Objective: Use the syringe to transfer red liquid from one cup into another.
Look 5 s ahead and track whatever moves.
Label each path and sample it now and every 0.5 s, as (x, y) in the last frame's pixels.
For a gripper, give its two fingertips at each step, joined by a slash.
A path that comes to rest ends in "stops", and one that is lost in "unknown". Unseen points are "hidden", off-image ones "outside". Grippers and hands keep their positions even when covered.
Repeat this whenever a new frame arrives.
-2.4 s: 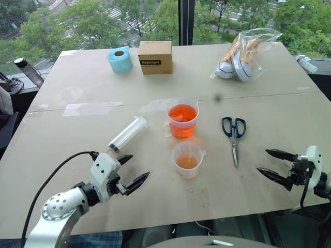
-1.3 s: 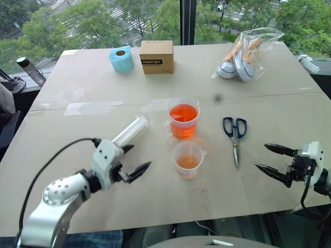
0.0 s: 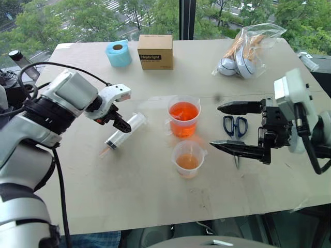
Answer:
clear plastic syringe: (125, 132) (124, 132) (125, 133) (124, 122) (135, 74) (179, 42) (183, 84) (185, 89) (185, 89) (180, 86) (179, 84)
left gripper: (130, 131)/(121, 122) (135, 132)/(125, 121) (137, 132)/(127, 121) (135, 120)/(127, 111) (146, 70)/(135, 59) (188, 34)/(176, 25) (192, 85)/(184, 72) (194, 90)/(186, 78) (193, 90)/(185, 77) (188, 89)/(180, 77) (187, 89)/(179, 77)
right gripper: (209, 143)/(217, 108) (209, 142)/(217, 109) (209, 141)/(216, 109) (211, 133)/(219, 103) (222, 99)/(233, 74) (233, 34)/(247, 17) (216, 34)/(231, 16) (177, 71)/(193, 51) (180, 71)/(188, 59) (176, 65)/(183, 55) (175, 59)/(183, 50)

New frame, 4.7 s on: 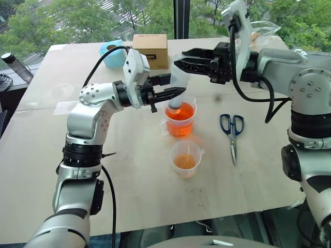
clear plastic syringe: (178, 85) (180, 84) (181, 75) (182, 78) (187, 102) (191, 127) (191, 129) (191, 131) (191, 132) (190, 135) (188, 130)
left gripper: (186, 89)/(178, 77) (188, 88)/(180, 77) (189, 81)/(180, 69) (190, 85)/(182, 72) (194, 111)/(186, 94) (197, 137)/(190, 117) (196, 139)/(190, 119) (196, 141)/(190, 120) (196, 141)/(190, 121) (197, 142)/(190, 122) (196, 135)/(189, 117)
right gripper: (174, 63)/(182, 53) (176, 57)/(185, 48) (195, 39)/(207, 31) (212, 35)/(222, 26) (219, 62)/(220, 44) (227, 88)/(218, 63) (205, 117)/(199, 89) (195, 113)/(191, 92) (195, 116)/(193, 96) (195, 126)/(193, 108) (199, 119)/(197, 100)

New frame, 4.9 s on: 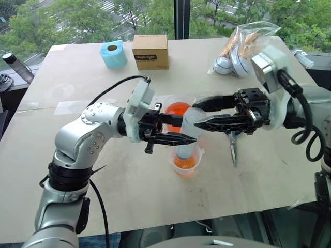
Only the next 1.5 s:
clear plastic syringe: (189, 135) (184, 111) (117, 133) (115, 140)
left gripper: (197, 140)/(190, 121) (192, 115)/(184, 98) (127, 127)/(119, 119) (125, 120)/(109, 111)
right gripper: (194, 124)/(192, 106) (221, 97)/(217, 76) (243, 135)/(249, 119) (249, 151)/(259, 134)

